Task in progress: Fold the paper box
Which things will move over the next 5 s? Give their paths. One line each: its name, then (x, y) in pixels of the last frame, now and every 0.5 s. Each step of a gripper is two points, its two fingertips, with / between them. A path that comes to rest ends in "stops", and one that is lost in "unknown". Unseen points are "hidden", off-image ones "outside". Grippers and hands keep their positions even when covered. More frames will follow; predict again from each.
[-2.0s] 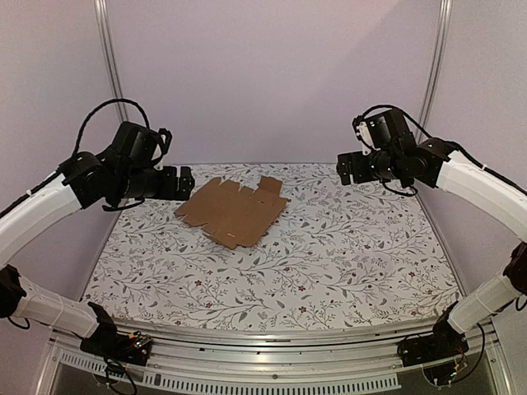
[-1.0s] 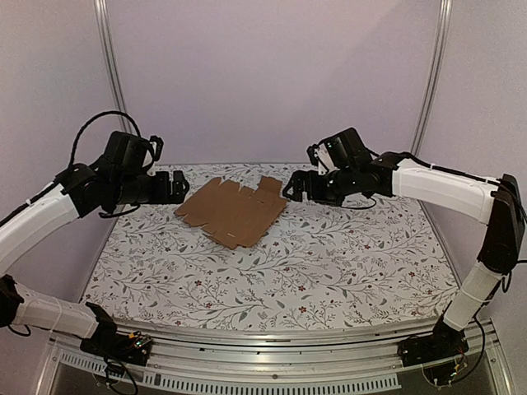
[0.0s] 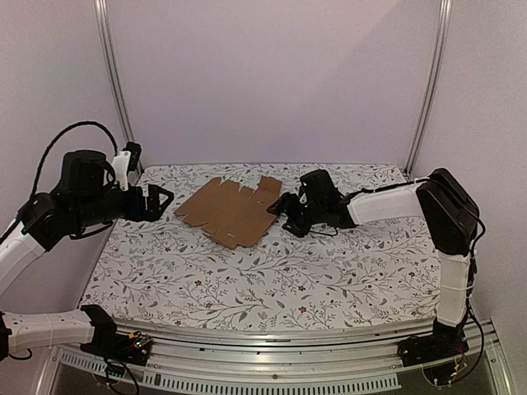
brown cardboard box blank: (233, 211) (233, 211) (233, 211) (233, 211) (233, 211) (233, 211) (231, 209) (233, 206) (245, 207) (263, 228) (278, 262)
robot's left gripper: (143, 193)/(173, 196) (141, 194)/(171, 198) (138, 193)/(168, 197) (137, 194)/(167, 197) (138, 195)/(168, 198) (140, 196)/(169, 199) (139, 195)/(169, 199) (143, 188)/(172, 192) (149, 162)/(178, 170) (158, 156)/(183, 164) (166, 166)/(187, 175)
robot's right gripper: (268, 210)/(283, 226) (267, 219)/(278, 233) (266, 220)/(274, 232) (265, 220)/(271, 229) (263, 220)/(266, 225) (263, 220)/(264, 223) (264, 220)/(264, 220) (267, 205)/(267, 205) (282, 193)/(282, 193) (304, 186)/(304, 186) (311, 228)/(311, 228)

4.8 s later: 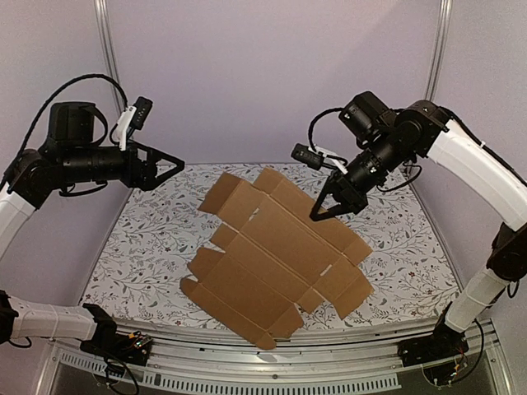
brown cardboard box blank: (274, 255) (286, 276) (285, 279) (275, 276) (274, 276) stops
robot's left gripper: (162, 157)/(183, 165) (174, 188)/(195, 196) (195, 217)/(218, 222) (204, 228)/(221, 231) (211, 234)/(220, 237) (215, 236)/(216, 236) (217, 238)/(217, 238) (216, 238)/(216, 238) (215, 239)/(215, 239) (214, 239)/(215, 239) (205, 211)/(223, 218)
robot's right gripper: (312, 218)/(312, 218) (310, 239)/(310, 239) (295, 235)/(295, 235) (285, 231)/(285, 231) (282, 232)/(282, 231) (281, 235)/(281, 235) (285, 235)/(287, 226) (296, 243)/(299, 233) (300, 242)/(302, 235) (300, 239)/(300, 239) (304, 240)/(304, 240)

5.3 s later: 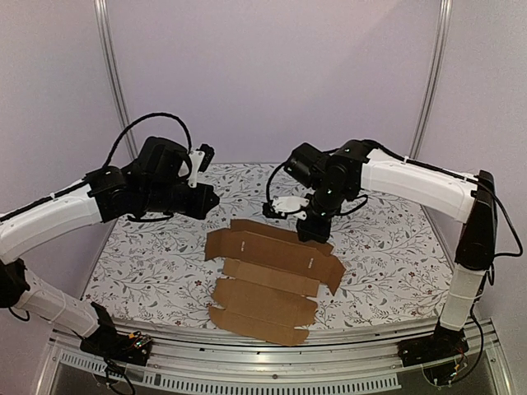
brown cardboard box blank: (270, 278) (267, 274) (264, 270) (258, 266) (255, 264) (254, 262) (254, 265) (254, 269) (254, 273) stops
robot's left gripper: (217, 201)/(218, 201) (228, 212)/(228, 212) (238, 221)/(238, 221) (243, 216)/(244, 216) (243, 213)/(243, 213) (223, 226)/(223, 226) (212, 237)/(212, 237) (209, 246)/(209, 246) (212, 252)/(212, 252) (216, 260)/(216, 260) (225, 260)/(225, 260)
robot's right gripper: (302, 240)/(302, 240) (300, 234)/(300, 234) (297, 232)/(297, 232) (294, 234)/(294, 234) (291, 233)/(291, 233) (294, 230)/(294, 230) (292, 233)/(292, 233) (293, 239)/(293, 239) stops

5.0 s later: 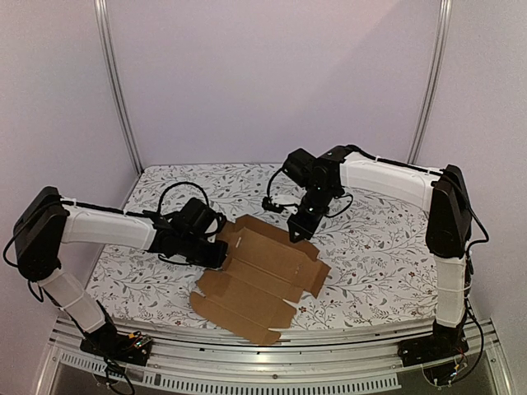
brown cardboard box blank: (256, 276) (260, 280) (263, 282) (265, 284) (263, 275) (265, 271) (267, 272) (269, 276) (272, 279) stops
robot's left gripper: (225, 261)/(226, 261) (232, 265)/(232, 265) (238, 270)/(238, 270) (243, 275)/(243, 275) (229, 242)/(229, 242) (189, 231)/(189, 231) (192, 242)/(198, 241) (202, 243)/(212, 243) (206, 251)/(215, 250) (210, 257)/(219, 257) (215, 259)/(224, 258)

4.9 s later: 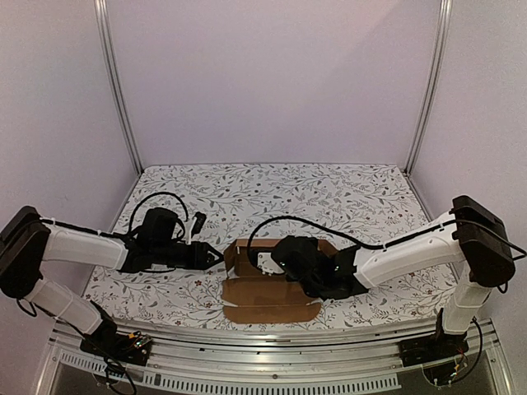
brown cardboard box blank: (273, 278) (274, 281) (274, 283) (274, 285) stops
robot's left gripper: (215, 258)/(224, 258) (219, 260)/(229, 261) (222, 267)/(233, 269) (230, 265)/(241, 268) (229, 263)/(243, 267) stops

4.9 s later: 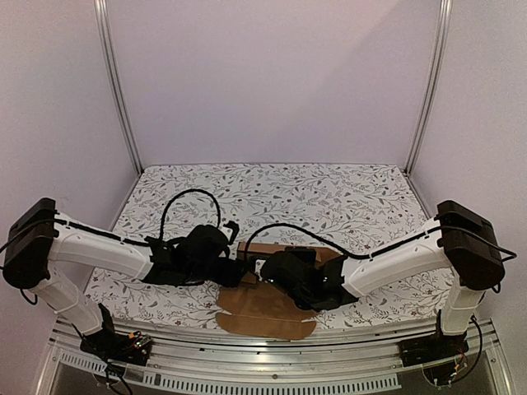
brown cardboard box blank: (273, 288) (269, 288) (270, 294) (268, 294) (267, 294) (269, 287) (266, 275) stops
robot's left gripper: (227, 262)/(246, 269) (218, 263)/(238, 271) (219, 261)/(240, 269) (216, 268)/(237, 277) (197, 259)/(219, 266) (180, 252)/(202, 258) (170, 251)/(193, 256) (170, 251)/(194, 256) (175, 250)/(197, 254) (190, 248)/(210, 253) (187, 233)/(206, 236)
robot's right gripper: (291, 252)/(291, 252) (290, 253)/(290, 253) (289, 256)/(289, 256) (288, 255)/(288, 255) (289, 256)/(289, 256) (289, 252)/(289, 252) (279, 236)/(279, 236) (278, 242)/(278, 242) (281, 241)/(281, 241) stops

